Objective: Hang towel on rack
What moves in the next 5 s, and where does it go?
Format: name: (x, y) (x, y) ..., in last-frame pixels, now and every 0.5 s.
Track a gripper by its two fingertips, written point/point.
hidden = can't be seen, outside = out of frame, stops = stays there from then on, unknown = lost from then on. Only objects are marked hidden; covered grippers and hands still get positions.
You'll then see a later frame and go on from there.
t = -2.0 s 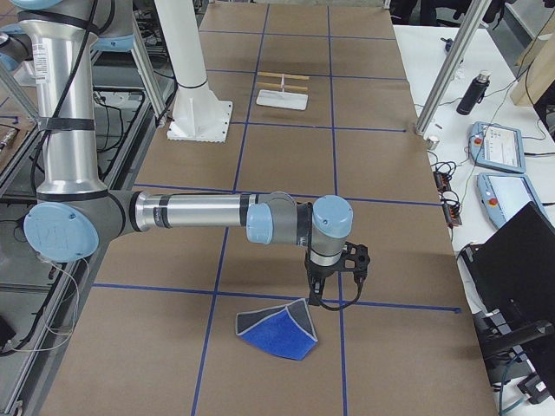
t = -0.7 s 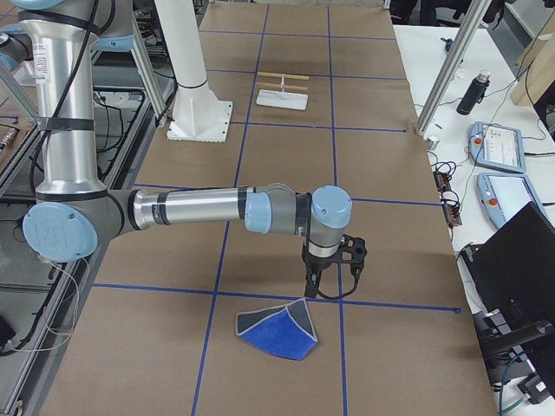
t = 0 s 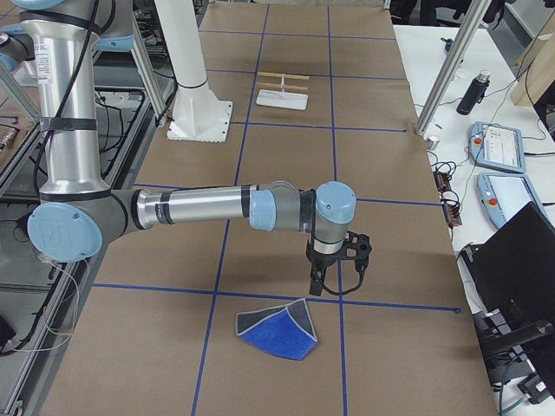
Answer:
blue and grey towel: (279, 330) (279, 330) (279, 330) (279, 330) (279, 330) (279, 330) (284, 325) (308, 300) (332, 274) (346, 229) (336, 145)
robot's left gripper: outside outside outside outside outside outside outside outside outside outside (343, 15)/(353, 16)
robot's right gripper: (318, 261)/(314, 291) (319, 272)/(317, 301) (321, 308)/(324, 339) (309, 311)/(312, 341) (308, 317)/(311, 347) (311, 324)/(315, 350) (314, 334)/(314, 337) (326, 316)/(326, 317) (356, 260)/(356, 261) (369, 174)/(369, 175) (353, 118)/(353, 118)

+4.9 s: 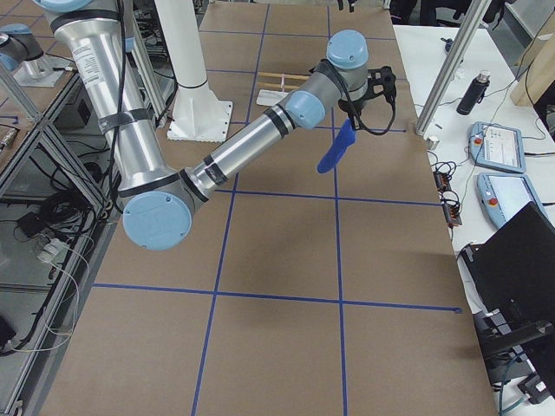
blue and grey towel: (336, 146) (328, 133) (319, 119) (310, 106) (310, 105) (310, 104) (310, 104) (310, 103) (310, 103) (296, 97) (271, 88)
robot's left gripper: (343, 11)/(353, 13) (344, 37)/(357, 38) (338, 58)/(353, 58) (324, 77)/(342, 75) (318, 82)/(337, 80) (312, 85)/(332, 83) (314, 85)/(327, 84) (319, 83)/(319, 83) (313, 73)/(313, 73) (297, 58)/(297, 58) (280, 54)/(280, 54)
robot's right gripper: (355, 122)/(355, 123) (335, 95)/(335, 95) (324, 88)/(324, 89) (320, 85)/(320, 86) (318, 83)/(318, 84) (318, 81)/(318, 82) (318, 82)/(318, 82) (316, 80)/(317, 83) (310, 80)/(313, 94) (314, 84)/(318, 103) (316, 86)/(320, 105)

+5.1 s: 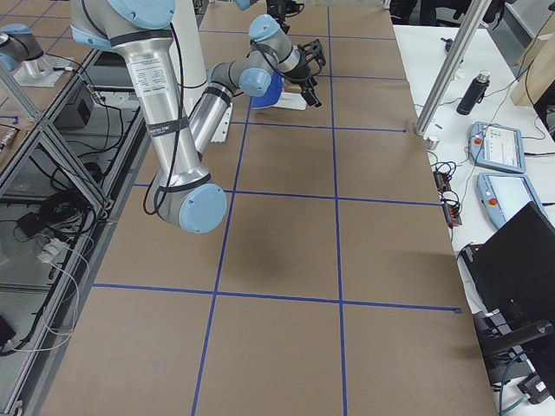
blue and grey towel: (267, 87) (273, 85) (278, 84) (284, 83) stops
robot's left gripper: (279, 52)/(279, 52) (294, 48)/(294, 48) (303, 48)/(303, 48) (302, 47)/(308, 48) (314, 29)/(323, 32) (321, 5)/(325, 11) outside outside stops
robot's right gripper: (316, 87)/(320, 106) (316, 87)/(320, 106) (316, 85)/(320, 105) (317, 85)/(321, 105) (318, 108)/(322, 126) (318, 160)/(323, 179) (321, 223)/(321, 250) (317, 265)/(315, 294) (313, 278)/(309, 309) (320, 255)/(316, 286) (321, 252)/(317, 282)

